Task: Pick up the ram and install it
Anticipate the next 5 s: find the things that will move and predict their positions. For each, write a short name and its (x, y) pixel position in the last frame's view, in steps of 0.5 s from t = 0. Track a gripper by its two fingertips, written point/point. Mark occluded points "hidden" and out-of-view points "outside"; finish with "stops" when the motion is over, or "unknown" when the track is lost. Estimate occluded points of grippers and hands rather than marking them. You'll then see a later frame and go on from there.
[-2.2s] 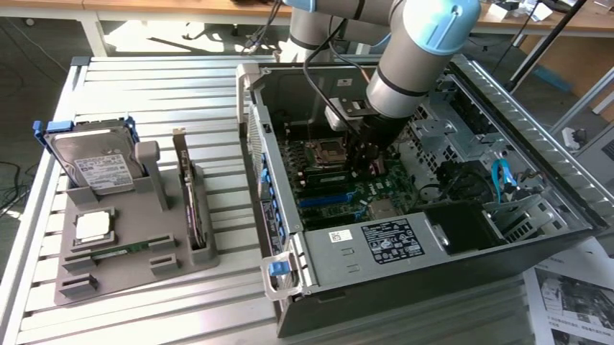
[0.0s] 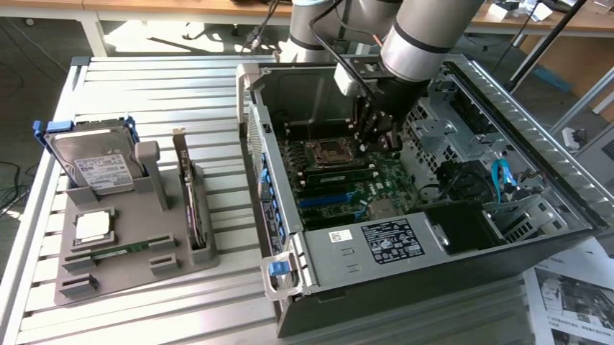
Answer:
gripper: (358, 150)/(358, 151) (360, 150)/(360, 150) (366, 151)/(366, 151) (372, 151)/(372, 151) (375, 151)/(375, 151) (375, 151)/(375, 151) (373, 155)/(373, 155) (372, 159)/(372, 159) stops

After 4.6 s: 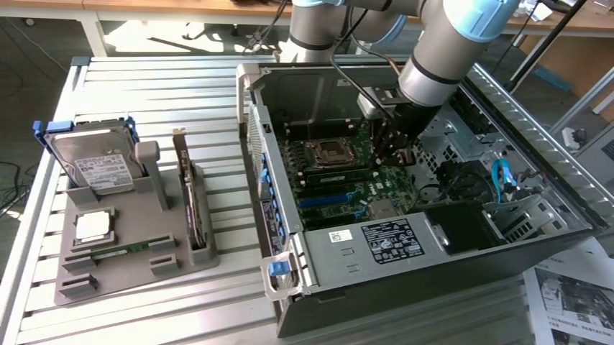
gripper: (374, 162)/(374, 163) (374, 162)/(374, 163) (373, 163)/(373, 163) (373, 163)/(373, 164) (373, 164)/(373, 164) (373, 164)/(373, 164) (373, 165)/(373, 165) (375, 160)/(375, 160) (375, 159)/(375, 160) (368, 161)/(368, 161) (360, 163)/(360, 163)

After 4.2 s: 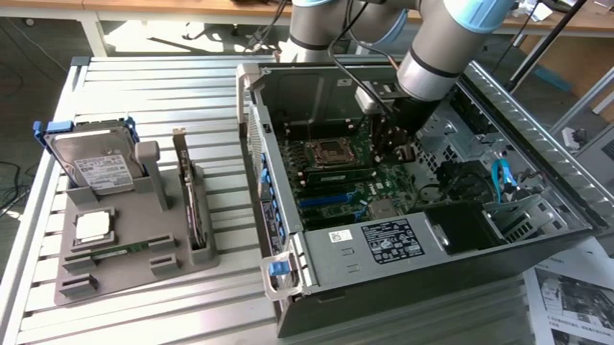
gripper: (373, 160)/(373, 160) (365, 162)/(365, 162) (357, 163)/(357, 163) (349, 164)/(349, 165) (343, 165)/(343, 166) (343, 166)/(343, 167) (342, 167)/(343, 168) (342, 168)/(342, 168) (342, 169)/(342, 169) (342, 169)/(342, 170) (344, 164)/(344, 165)

